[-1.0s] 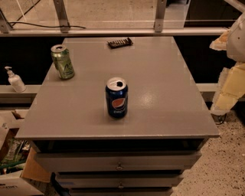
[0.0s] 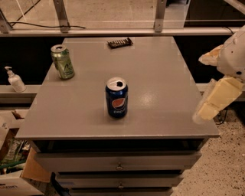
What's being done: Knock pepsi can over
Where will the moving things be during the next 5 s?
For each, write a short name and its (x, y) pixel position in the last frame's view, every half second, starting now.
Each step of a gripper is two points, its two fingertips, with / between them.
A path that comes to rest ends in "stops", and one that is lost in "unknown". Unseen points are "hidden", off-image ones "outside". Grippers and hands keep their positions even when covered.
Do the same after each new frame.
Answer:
blue pepsi can: (117, 98) (117, 98) (117, 98) (117, 98) (117, 98) (117, 98) (117, 98) (116, 93) (116, 88) (121, 78) (130, 73)
white gripper with yellow fingers: (198, 120)/(200, 60) (177, 126)/(182, 68) (157, 133)/(163, 76) (155, 133)/(163, 77) (145, 130)/(156, 77) (132, 124)/(146, 77) (121, 117)/(136, 75) (114, 104)/(124, 79) (112, 97)/(119, 81) (117, 87)/(124, 71) (127, 81)/(131, 66)

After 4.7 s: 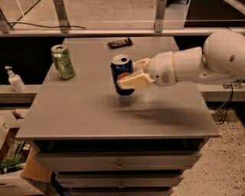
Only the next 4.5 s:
blue pepsi can: (123, 75) (134, 72) (145, 70) (151, 79) (156, 84) (157, 84) (158, 84) (156, 85) stops
white gripper with yellow fingers: (119, 83)/(126, 67) (131, 80)/(134, 65) (144, 77)/(143, 62) (152, 87)/(151, 72) (158, 92)/(157, 76) (159, 92)/(158, 76) (160, 92)/(158, 76) (163, 99)/(160, 70) (169, 103)/(166, 68) (178, 103)/(177, 69)

